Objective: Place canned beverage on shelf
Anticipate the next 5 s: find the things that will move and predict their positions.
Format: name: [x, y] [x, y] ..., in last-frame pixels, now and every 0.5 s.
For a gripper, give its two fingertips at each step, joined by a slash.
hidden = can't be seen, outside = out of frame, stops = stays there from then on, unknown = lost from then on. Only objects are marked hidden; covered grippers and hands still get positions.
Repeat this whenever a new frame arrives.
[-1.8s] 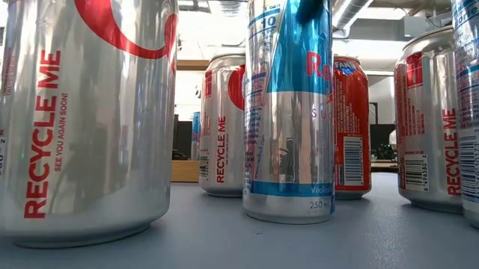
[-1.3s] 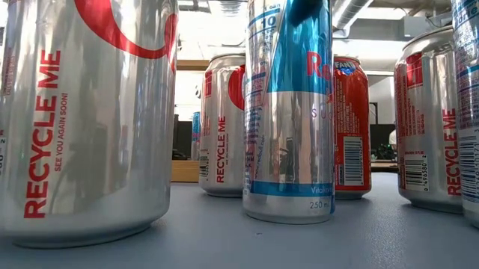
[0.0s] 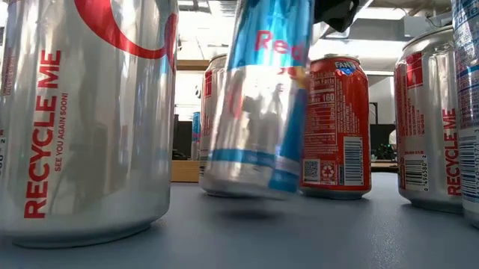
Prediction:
blue and silver Red Bull can: [262, 90] [280, 84] [251, 26] [252, 21] [242, 7] [234, 6] [227, 8] [226, 12] [223, 14] [206, 10] [204, 10]
silver Diet Coke can: [235, 126] [235, 126] [235, 126] [239, 126] [244, 124] stops
robot's left gripper: outside outside outside outside outside outside outside [217, 13]/outside [220, 8]/outside [225, 12]/outside [224, 13]/outside
robot's right gripper: [253, 12]/[262, 43] [265, 13]/[276, 41] outside outside outside outside outside outside outside outside outside

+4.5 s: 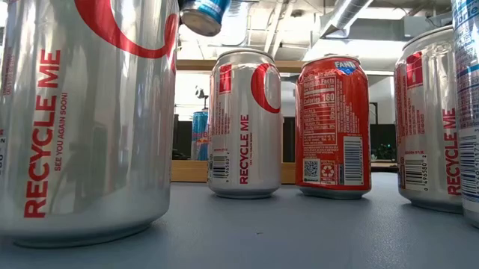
robot's left gripper: [225, 12]/outside [224, 13]/outside [224, 15]/outside outside outside outside outside outside outside outside outside

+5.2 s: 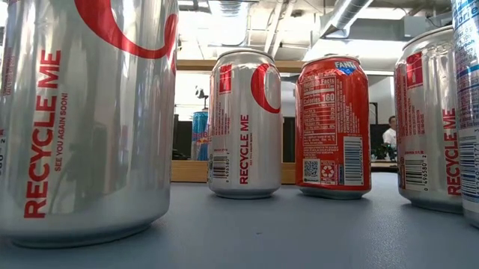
blue and silver Red Bull can: hidden hidden hidden hidden [239, 10] [239, 10] [238, 10] [240, 10] [234, 16] stops
robot's right gripper: outside outside outside outside outside outside outside outside outside outside/[221, 2] outside/[220, 5]

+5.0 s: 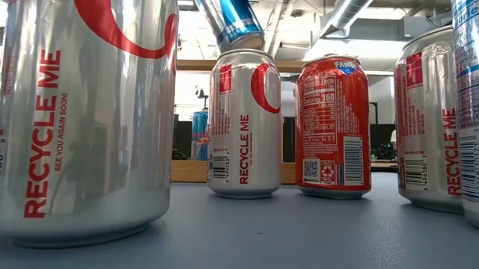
blue and silver Red Bull can: [231, 17] [228, 18] [224, 19] [223, 19] [225, 19] [227, 18] [228, 18] [230, 18] [230, 17] [231, 17] [238, 10]
robot's right gripper: outside/[220, 5] outside/[220, 6] outside/[213, 1] outside/[214, 1] outside/[218, 7] outside/[218, 6] outside/[219, 9] outside/[219, 8] outside/[218, 5] outside/[218, 4] outside/[243, 4]

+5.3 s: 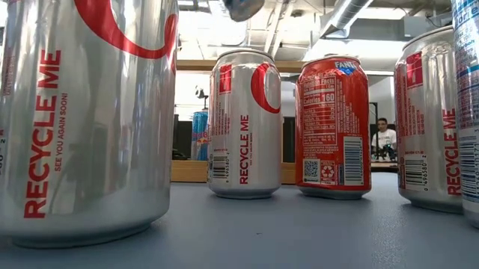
blue and silver Red Bull can: [242, 5] [235, 35] [232, 75] hidden hidden hidden hidden hidden hidden hidden hidden
robot's left gripper: outside [221, 12]/[218, 7] [229, 71]/[225, 69] [235, 98]/[231, 99] [237, 99]/[233, 100] [242, 97]/[238, 96] [249, 92]/[245, 90] [250, 91]/[246, 88] [251, 90]/[248, 86] [242, 96]/[239, 95] [240, 97]/[238, 96]
robot's right gripper: outside outside outside/[333, 3] [338, 14]/[338, 23] [333, 26]/[336, 34] outside outside outside outside/[399, 2] outside/[399, 8] outside/[399, 8]

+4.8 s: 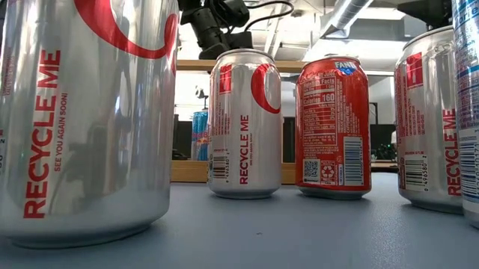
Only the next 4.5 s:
robot's left gripper: [241, 97]/[238, 95] [239, 98]/[237, 96] [241, 106]/[239, 105] [236, 112]/[233, 113] [233, 116]/[231, 117] stops

